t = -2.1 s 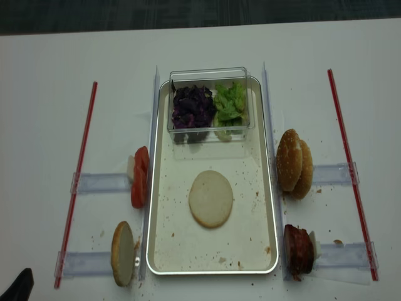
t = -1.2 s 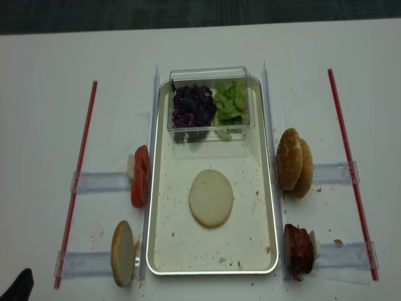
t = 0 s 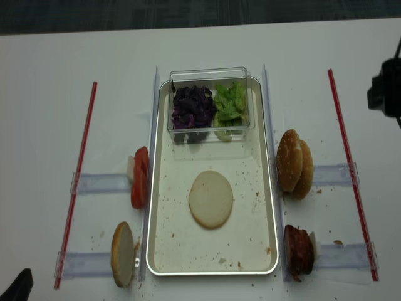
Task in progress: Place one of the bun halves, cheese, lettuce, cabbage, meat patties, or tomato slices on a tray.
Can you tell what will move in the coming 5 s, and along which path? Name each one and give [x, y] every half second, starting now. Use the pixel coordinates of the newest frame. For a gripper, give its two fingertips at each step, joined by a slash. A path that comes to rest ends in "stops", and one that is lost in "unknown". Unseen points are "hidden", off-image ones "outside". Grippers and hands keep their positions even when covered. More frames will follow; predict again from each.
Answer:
right gripper: [370, 108]/[396, 112] [335, 74]/[371, 73] [318, 71]/[356, 69] [305, 77]/[340, 72] [272, 89]/[307, 80] [236, 109]/[268, 94] [222, 118]/[254, 101] [212, 108]/[242, 90] [212, 109]/[241, 91] [216, 113]/[242, 97] [219, 117]/[241, 102]

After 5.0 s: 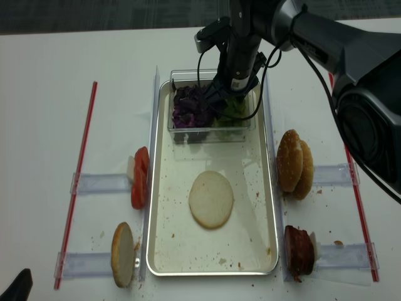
green lettuce leaf: [231, 103] [231, 105] [230, 106] [229, 105] [226, 94] [223, 79] [219, 74] [201, 70] [204, 99] [204, 137] [203, 174]
right gripper: [219, 117]/[241, 102] [223, 115]/[238, 106] [228, 115]/[234, 111] [229, 112]/[234, 110] [227, 99]/[231, 97] [223, 82]/[228, 80] [220, 77]/[225, 74] [207, 73]/[211, 70] [211, 102]/[216, 100] [210, 142]/[215, 140] [208, 181]/[213, 178]

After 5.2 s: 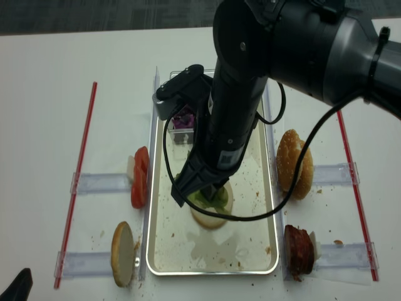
green lettuce leaf: [203, 191] [204, 195] [205, 198] [207, 198] [208, 198] [208, 198] stops
right gripper: [207, 199]/[212, 196] [206, 203]/[211, 200] [206, 206]/[211, 204] [210, 201]/[215, 198] [211, 198]/[216, 196] [211, 199]/[216, 197] [209, 205]/[215, 202] [204, 213]/[221, 196] [201, 216]/[226, 189] [192, 194]/[227, 152] [181, 173]/[222, 122]

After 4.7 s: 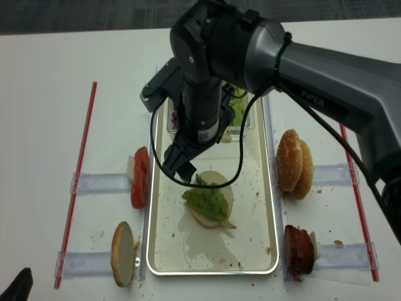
right gripper: [187, 182]/[226, 133] [179, 168]/[221, 116] [213, 136]/[252, 95] [260, 91]/[299, 68] [316, 67]/[358, 56] [332, 61]/[374, 57] [333, 55]/[377, 51] outside outside outside outside

